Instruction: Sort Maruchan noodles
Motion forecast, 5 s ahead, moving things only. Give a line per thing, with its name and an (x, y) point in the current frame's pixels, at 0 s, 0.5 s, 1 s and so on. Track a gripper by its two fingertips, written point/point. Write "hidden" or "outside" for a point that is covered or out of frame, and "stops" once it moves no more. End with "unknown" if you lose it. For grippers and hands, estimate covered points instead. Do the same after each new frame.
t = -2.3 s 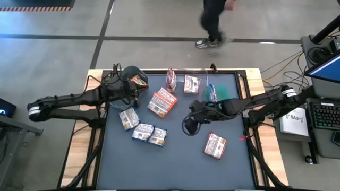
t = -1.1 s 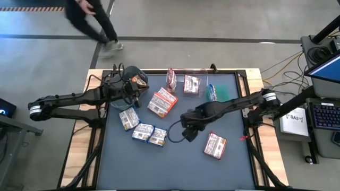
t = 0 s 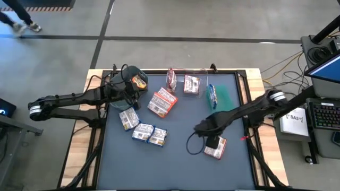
red and white noodle packet: (215, 146) (215, 146) (216, 145) (215, 144) (214, 143) (214, 143) (210, 142) (207, 140) (203, 138) (200, 139) (198, 140)
robot's left gripper: (147, 91)/(147, 91) (147, 91)/(147, 91) (147, 91)/(147, 91) (150, 90)/(150, 90) (154, 96)/(154, 96) (167, 110)/(167, 110) (174, 119)/(174, 119) (173, 128)/(173, 128) (186, 139)/(186, 139) (194, 145)/(194, 145) (189, 143)/(189, 143)
robot's right gripper: (214, 138)/(216, 132) (216, 137)/(219, 133) (214, 139)/(216, 135) (214, 137)/(214, 137) (204, 127)/(204, 127) (221, 135)/(221, 134) (227, 143)/(227, 143) (208, 150)/(208, 150) (214, 140)/(214, 140) (215, 135)/(215, 135) (208, 143)/(208, 143)

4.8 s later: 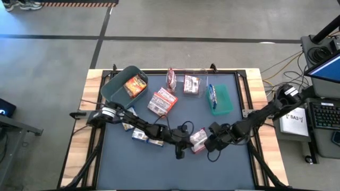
red and white noodle packet: (199, 141) (197, 140) (196, 140) (196, 140) (195, 139) (194, 136) (191, 118) (186, 97) (182, 81) stops
robot's left gripper: (194, 145)/(194, 145) (186, 141)/(186, 141) (185, 141)/(185, 141) (185, 141)/(185, 141) (185, 141)/(185, 141) (184, 135)/(184, 135) (173, 120)/(173, 120) (155, 106)/(155, 106) (151, 104)/(151, 104) stops
robot's right gripper: (208, 140)/(208, 140) (210, 142)/(211, 142) (207, 140)/(212, 137) (202, 141)/(207, 138) (198, 141)/(201, 138) (199, 138)/(200, 137) (195, 122)/(196, 121) (193, 90)/(194, 90) (187, 76)/(189, 75) (184, 77)/(185, 76) (181, 78)/(184, 77)

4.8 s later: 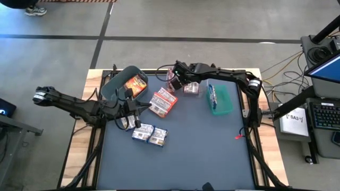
robot's left gripper: (151, 104)/(151, 104) (151, 104)/(151, 104) (151, 104)/(151, 104) (151, 105)/(151, 105) (151, 105)/(151, 105) (151, 105)/(151, 105) (151, 105)/(151, 105) (151, 105)/(151, 105) (156, 104)/(156, 104) (172, 94)/(174, 98) (183, 88)/(186, 93)
robot's right gripper: (183, 79)/(184, 78) (176, 79)/(179, 77) (169, 78)/(173, 75) (191, 74)/(192, 74) (195, 80)/(195, 80) (177, 75)/(177, 75) (174, 78)/(174, 78) (171, 77)/(171, 77) (182, 94)/(182, 93) (191, 101)/(191, 101) (195, 99)/(195, 99)

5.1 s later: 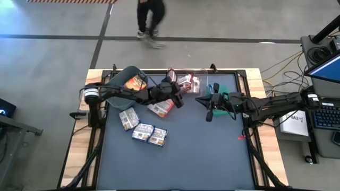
red and white noodle packet: (184, 83) (184, 83) (185, 82) (185, 82) (184, 81) (184, 81) (183, 81) (184, 81) (185, 79) (184, 78) (176, 79)
robot's left gripper: (183, 87)/(186, 92) (193, 82)/(196, 87) (190, 79)/(193, 83) (189, 81)/(189, 82) (190, 78)/(190, 78) (192, 82)/(193, 84) (189, 79)/(193, 85) (186, 78)/(188, 82) (188, 81)/(188, 81) (188, 75)/(188, 75) (174, 74)/(174, 74)

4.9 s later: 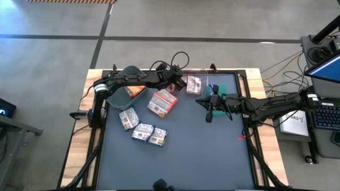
robot's left gripper: (175, 73)/(175, 73) (169, 77)/(169, 77) (168, 77)/(170, 78) (166, 76)/(169, 79) (166, 77)/(169, 80) (159, 94)/(161, 98) (153, 109)/(154, 113) (153, 107)/(155, 111) (153, 119)/(153, 124) (146, 134)/(145, 144) (144, 137)/(144, 146)
robot's right gripper: (195, 101)/(195, 101) (195, 101)/(195, 101) (195, 101)/(195, 101) (195, 101)/(195, 101) (196, 101)/(196, 101) (195, 105)/(195, 105) (189, 116)/(189, 116) (196, 119)/(196, 119) (192, 118)/(192, 118) (189, 113)/(189, 113) (186, 117)/(186, 117)

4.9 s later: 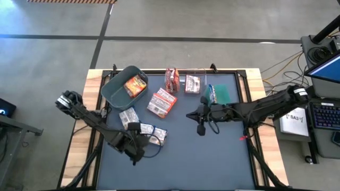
blue and white noodle packet: (143, 132) (145, 129) (145, 128) (147, 130) (151, 132) (154, 140) (155, 147) (151, 146) (150, 145) stops
robot's left gripper: (143, 136)/(143, 145) (144, 133)/(146, 142) (145, 133)/(147, 139) (148, 136)/(148, 136) (153, 136)/(153, 136) (154, 135)/(154, 135) (149, 146)/(149, 146) (144, 147)/(144, 147) (144, 147)/(144, 147) (145, 147)/(145, 147) (147, 149)/(147, 149)
robot's right gripper: (186, 116)/(186, 116) (186, 118)/(186, 118) (186, 118)/(186, 118) (185, 118)/(185, 118) (181, 125)/(181, 122) (166, 138)/(165, 128) (166, 141)/(165, 132) (170, 149)/(172, 143) (162, 150)/(165, 146) (157, 148)/(160, 143) (158, 146)/(159, 144)

